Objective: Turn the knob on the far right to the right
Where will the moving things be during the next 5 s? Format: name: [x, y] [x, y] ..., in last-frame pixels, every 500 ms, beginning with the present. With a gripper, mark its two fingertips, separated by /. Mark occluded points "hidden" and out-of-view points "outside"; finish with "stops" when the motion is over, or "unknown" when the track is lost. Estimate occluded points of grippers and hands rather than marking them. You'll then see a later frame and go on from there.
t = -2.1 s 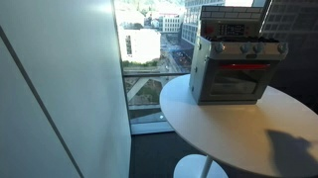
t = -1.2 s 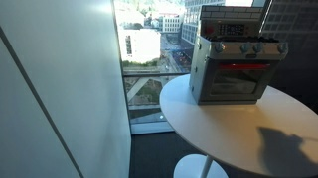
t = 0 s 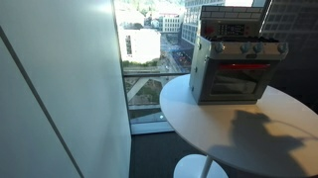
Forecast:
gripper: outside outside/[316, 47] outside/[315, 47] outside/[305, 43] [312, 45]/[294, 44] [301, 44]/[283, 41] [295, 45]/[277, 41] [285, 46]/[275, 44] [284, 45]/[282, 45] stops

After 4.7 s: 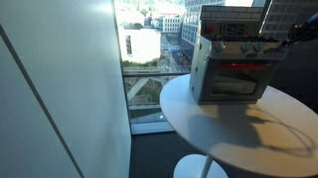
gripper: [285, 45]/[282, 45] [286, 46]/[283, 44] [286, 46]/[284, 44] [286, 46]/[284, 44] [293, 41]/[289, 35] [306, 30]/[296, 13] [308, 31]/[295, 14] [316, 38]/[301, 23] outside outside outside

